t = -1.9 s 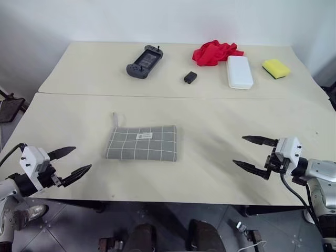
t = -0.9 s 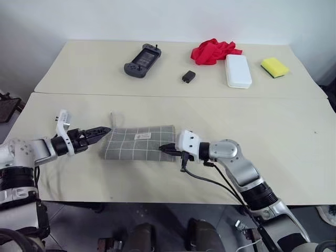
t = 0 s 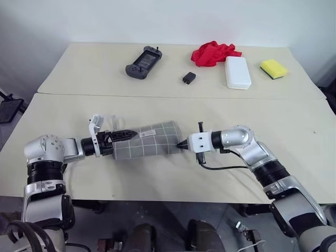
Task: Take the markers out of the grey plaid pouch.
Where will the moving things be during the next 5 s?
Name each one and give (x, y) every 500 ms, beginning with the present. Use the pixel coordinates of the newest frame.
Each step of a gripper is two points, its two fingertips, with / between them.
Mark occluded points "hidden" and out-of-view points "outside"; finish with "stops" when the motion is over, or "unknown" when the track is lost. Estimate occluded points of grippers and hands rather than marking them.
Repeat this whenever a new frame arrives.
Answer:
grey plaid pouch: (147, 141) (148, 141) (169, 129) (194, 123) (190, 124) (186, 125) (185, 125) (185, 124) (182, 125) stops
left gripper: (135, 134)/(138, 133) (131, 141)/(134, 140) (153, 130)/(155, 130) (177, 125)/(179, 126) (177, 129)/(179, 130) (177, 132)/(179, 135) (176, 132)/(178, 135) (171, 132)/(173, 134) (168, 130)/(170, 131) (165, 130)/(167, 130) (165, 132)/(167, 132)
right gripper: (176, 145)/(176, 146) (177, 145)/(177, 146) (210, 125)/(209, 133) (237, 95)/(235, 106) (208, 108)/(207, 117) (180, 121)/(179, 129) (174, 125)/(173, 130) (182, 118)/(182, 120) (214, 108)/(214, 109) (242, 110)/(242, 111) (245, 127)/(243, 133)

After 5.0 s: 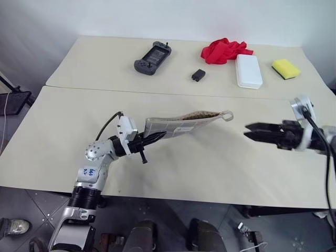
grey plaid pouch: (181, 125) (198, 134) (202, 140) (199, 143) (198, 143) (196, 141) (195, 140) (194, 139) (194, 139) (195, 141) (193, 143)
left gripper: (165, 132)/(167, 132) (178, 140)/(180, 140) (183, 145)/(185, 146) (182, 146)/(184, 147) (182, 146)/(185, 146) (182, 145)/(185, 145) (182, 144)/(184, 144) (181, 143)/(183, 144) stops
right gripper: (245, 127)/(243, 133) (230, 124)/(230, 127) (207, 132)/(208, 134) (195, 141)/(197, 144) (190, 142)/(194, 148) (184, 142)/(188, 148) (181, 143)/(184, 148) (179, 143)/(182, 149) (194, 136)/(197, 141) (197, 138)/(200, 144) (184, 143)/(191, 151)

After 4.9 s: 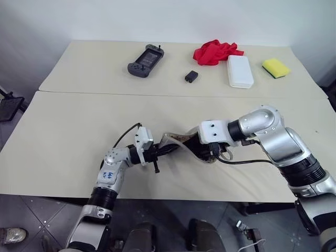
grey plaid pouch: (193, 144) (192, 140) (192, 136) (191, 137) (191, 135) (200, 140) (208, 145) (205, 141) (205, 141) (204, 142) (201, 143)
red and black marker: hidden hidden hidden hidden (203, 113) (244, 125) (285, 139) (285, 141) (285, 141) hidden hidden
left gripper: (179, 144)/(181, 144) (178, 143)/(180, 144) (176, 143)/(179, 143) (176, 143)/(178, 144) (176, 143)/(178, 143) (182, 147)/(185, 147) (189, 150)/(191, 150) (186, 146)/(188, 146) stops
right gripper: (184, 143)/(191, 152) (184, 141)/(188, 147) (183, 139)/(186, 143) (191, 133)/(191, 138) (200, 116)/(198, 126) (243, 123)/(240, 130) (285, 119)/(277, 129) (259, 89)/(254, 111) (213, 140)/(214, 146) (202, 141)/(205, 148) (191, 142)/(196, 150)

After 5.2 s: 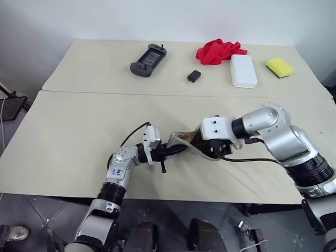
grey plaid pouch: (200, 143) (198, 148) (198, 143) (197, 140) (196, 137) (199, 136) (200, 132) (202, 133) (203, 126) (202, 129) (199, 131)
left gripper: (187, 146)/(189, 146) (187, 146)/(189, 147) (186, 145)/(188, 146) (185, 144)/(187, 145) (184, 143)/(186, 144) (184, 145)/(186, 145) (185, 142)/(187, 144) (188, 142)/(190, 143) (193, 130)/(195, 131) (190, 136)/(193, 136) (187, 140)/(189, 140)
right gripper: (186, 143)/(192, 150) (185, 144)/(196, 156) (183, 143)/(188, 150) (180, 142)/(184, 148) (181, 141)/(185, 147) (188, 141)/(192, 147) (189, 138)/(193, 144) (191, 140)/(195, 145) (192, 132)/(196, 138) (195, 131)/(197, 137) (201, 124)/(200, 132)

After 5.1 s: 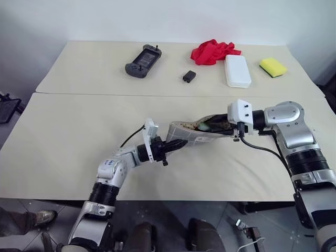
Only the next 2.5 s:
grey plaid pouch: (198, 131) (197, 132) (196, 132) (186, 127) (147, 107) (139, 119)
green highlighter marker: (209, 130) (227, 133) (248, 138) (265, 142) (261, 143) (261, 143)
left gripper: (186, 141)/(188, 141) (183, 141)/(185, 141) (180, 140)/(182, 141) (170, 134)/(172, 134) (136, 112)/(139, 111) (127, 124)/(129, 123)
right gripper: (203, 122)/(201, 131) (220, 125)/(217, 132) (240, 129)/(238, 134) (255, 126)/(251, 132) (246, 102)/(235, 122) (231, 115)/(223, 138)

